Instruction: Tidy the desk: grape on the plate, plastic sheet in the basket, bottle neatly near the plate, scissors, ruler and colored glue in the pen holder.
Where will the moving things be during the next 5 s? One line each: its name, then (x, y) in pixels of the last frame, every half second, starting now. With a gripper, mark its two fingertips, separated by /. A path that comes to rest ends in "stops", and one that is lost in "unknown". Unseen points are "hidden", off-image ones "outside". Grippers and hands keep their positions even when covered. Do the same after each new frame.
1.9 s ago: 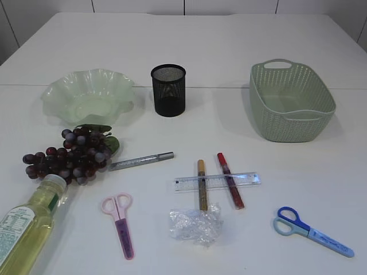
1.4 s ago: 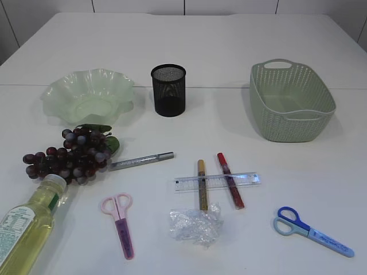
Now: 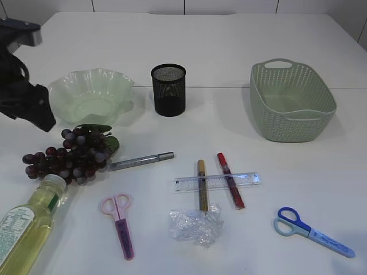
dark purple grape bunch: (73, 155) (73, 155) (73, 155) (75, 155) (77, 156) (79, 157) (80, 154) (78, 148) (78, 133) (84, 98) (80, 77)
robot's left gripper: (23, 116)/(51, 126) (56, 134)/(76, 153) (56, 132)/(74, 151) (64, 150)/(82, 168) (66, 160)/(82, 178) (67, 168)/(73, 175) (64, 162)/(68, 166) (66, 148)/(70, 153) (62, 125)/(67, 129) (75, 79)/(81, 82) (68, 54)/(74, 56)

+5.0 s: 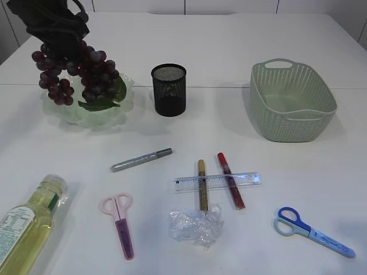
dark purple grape bunch: (80, 77) (83, 80) (86, 84) (93, 89) (95, 90) stops
robot's left gripper: (68, 54)/(74, 56) (54, 32)/(60, 33) (79, 66)/(84, 67) (90, 75)/(98, 76) (81, 81)/(104, 83) (68, 62)/(94, 63) (38, 60)/(68, 62) (1, 4)/(35, 3) outside outside outside
robot's right gripper: outside outside outside outside outside outside outside (285, 225)/(317, 223) (190, 221)/(224, 206) (192, 223)/(223, 206) (192, 235)/(221, 218)

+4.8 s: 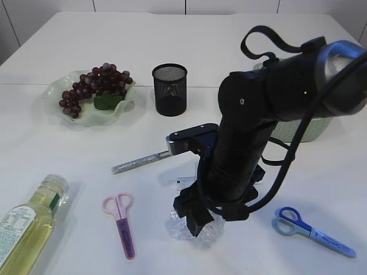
crumpled clear plastic sheet: (196, 225) (198, 230) (209, 254) (187, 204) (206, 87) (287, 60) (294, 78) (297, 98) (299, 107) stops
robot's left gripper: outside outside outside outside outside outside outside outside outside outside/(3, 115) outside/(8, 171)
robot's right gripper: (192, 233)/(221, 216) (192, 228)/(214, 216) (212, 235)/(213, 235) (195, 195)/(196, 195) (210, 65)/(211, 65) (297, 44)/(298, 44) (293, 60)/(293, 60) (308, 70)/(320, 70) (287, 72)/(313, 73) (306, 30)/(335, 34) (355, 46)/outside

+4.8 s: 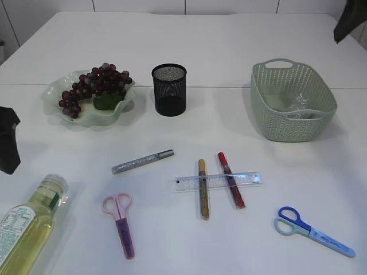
bottle of yellow liquid: (26, 231) (26, 231) (26, 231) (26, 231) (26, 231) (26, 231) (26, 231) (27, 230) (35, 214) (45, 190) (55, 166)
robot's left gripper: outside/(7, 165) outside/(23, 194) outside/(33, 219) (11, 223)/(46, 230) (12, 226)/(47, 232) (16, 231)/(50, 237) (20, 231)/(47, 236) (19, 233)/(46, 237) (39, 191)/(65, 193) (48, 174)/(73, 175) (60, 143)/(84, 145)
robot's right gripper: (339, 37)/outside outside outside outside outside outside outside outside outside outside outside

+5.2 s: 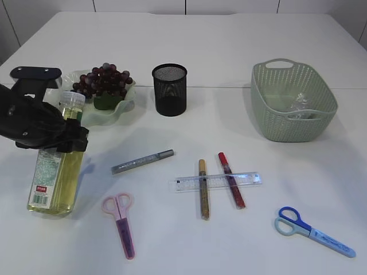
bottle of yellow liquid: (59, 157) (57, 135) (56, 120) (41, 115) (50, 127) (63, 120) (68, 118) (68, 118) (66, 120) (64, 121) (64, 121)
robot's left gripper: (58, 142)/(81, 144) (48, 124)/(73, 125) (52, 105)/(76, 106) (33, 103)/(58, 104) (42, 111)/(66, 112) (59, 107)/(81, 108) (62, 107)/(84, 108) (61, 107)/(87, 109) (52, 101)/(80, 103) (45, 74)/(75, 76) (20, 40)/(52, 41)

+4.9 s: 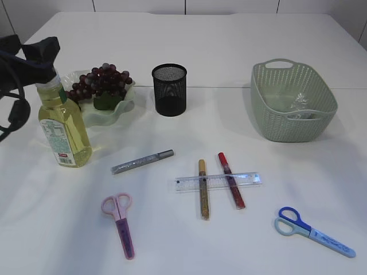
robot's left gripper: (24, 41)/(56, 43) outside/(10, 51) outside outside (19, 206)/(48, 203) (72, 232)/(100, 228) (87, 216)/(114, 207) (94, 200)/(122, 196) (103, 207)/(131, 198) (104, 222)/(131, 214) (103, 227)/(129, 219)
robot's right gripper: outside outside outside (366, 41)/outside (353, 57)/outside (348, 65)/outside (340, 69)/outside (324, 86)/(356, 93) (316, 91)/(347, 99) stops

